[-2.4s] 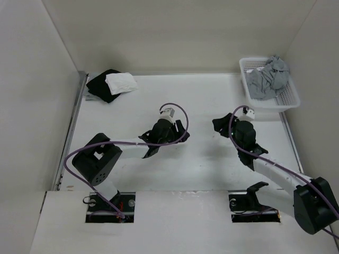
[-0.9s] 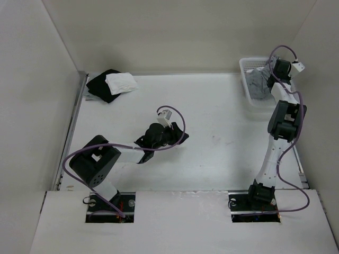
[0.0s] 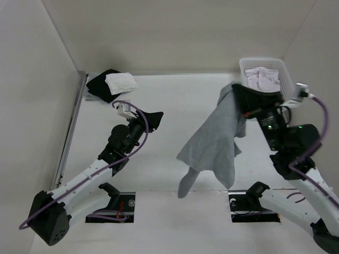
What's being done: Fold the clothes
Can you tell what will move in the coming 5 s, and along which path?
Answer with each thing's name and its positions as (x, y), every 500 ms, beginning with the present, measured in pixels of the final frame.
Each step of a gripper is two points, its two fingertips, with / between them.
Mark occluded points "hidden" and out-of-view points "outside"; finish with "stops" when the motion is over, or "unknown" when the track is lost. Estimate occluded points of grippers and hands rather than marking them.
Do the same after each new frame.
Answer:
grey tank top: (215, 140) (180, 136) (179, 135) (178, 133) (176, 129) stops
robot's left gripper: (157, 113)/(162, 112) (143, 126)/(148, 124) (153, 151)/(159, 150) (162, 151)/(167, 150) (162, 131)/(166, 130) (149, 140)/(153, 139) (156, 172)/(161, 170) (159, 173)/(162, 171) (160, 170)/(163, 168) stops
robot's right gripper: (233, 82)/(233, 82) (191, 106)/(195, 108) (207, 138)/(210, 139) (208, 144)/(212, 145) (206, 142)/(208, 143) (202, 141)/(206, 142) (203, 141)/(206, 142) (202, 140)/(205, 141) stops

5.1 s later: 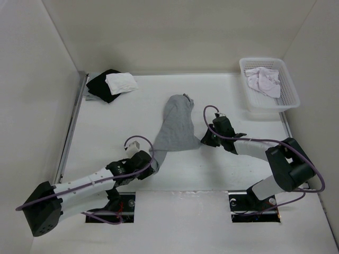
grey tank top: (177, 129) (180, 123) (194, 110) (172, 116) (167, 71) (167, 71) (168, 127) (168, 132) (170, 125) (172, 118) (173, 113)
robot's left gripper: (152, 170)/(154, 170) (141, 139)/(142, 138) (88, 75)/(89, 74) (103, 58)/(104, 57) (100, 34)/(101, 33) (99, 66)/(100, 66) (115, 140)/(116, 139) (120, 126)/(121, 126) (127, 85)/(129, 82) (132, 118)/(135, 115) (130, 140)/(133, 136)
robot's right gripper: (201, 141)/(202, 141) (208, 118)/(208, 118) (300, 59)/(300, 59) (227, 32)/(227, 32) (224, 13)/(224, 13) (238, 70)/(238, 70) (218, 155)/(218, 155) (216, 132)/(216, 132) (214, 76)/(215, 77) (211, 113)/(211, 113) (213, 130)/(217, 132)

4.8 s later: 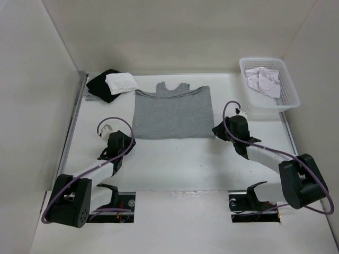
grey tank top: (173, 113) (173, 113) (172, 113) (171, 114) (171, 114) (171, 125) (173, 142) (176, 135) (174, 134) (176, 138) (175, 139)
robot's left gripper: (129, 143)/(133, 139) (132, 135)/(133, 133) (129, 137)/(129, 136) (129, 138)/(129, 137) (129, 137)/(129, 136) (115, 110)/(116, 110) (109, 109)/(110, 108) (129, 107)/(130, 106) (124, 117)/(125, 116) (130, 145)/(131, 144) (138, 150)/(140, 148)
robot's right gripper: (213, 129)/(214, 130) (212, 133)/(216, 136) (212, 134)/(216, 137) (209, 136)/(212, 139) (212, 136)/(212, 136) (225, 118)/(225, 118) (239, 112)/(239, 112) (214, 100)/(214, 100) (220, 116)/(220, 116) (223, 139)/(223, 139) (219, 136)/(224, 140)

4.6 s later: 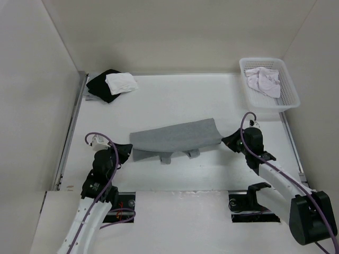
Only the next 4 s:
grey tank top: (176, 139) (175, 139) (174, 140) (179, 140) (183, 140) (183, 140) (173, 141) (168, 141) (168, 141)
robot's left gripper: (130, 145)/(131, 144) (138, 150)/(140, 148) (134, 145)/(136, 142) (131, 135)/(134, 132) (139, 129)/(142, 127) (148, 132)/(151, 130) (138, 127)/(141, 125) (138, 131)/(141, 128) (135, 138)/(140, 135)
robot's right gripper: (223, 139)/(223, 139) (219, 136)/(224, 140) (212, 137)/(217, 141) (204, 139)/(208, 142) (209, 139)/(209, 139) (210, 124)/(210, 124) (161, 134)/(161, 134) (166, 140)/(167, 140) (207, 137)/(212, 138)

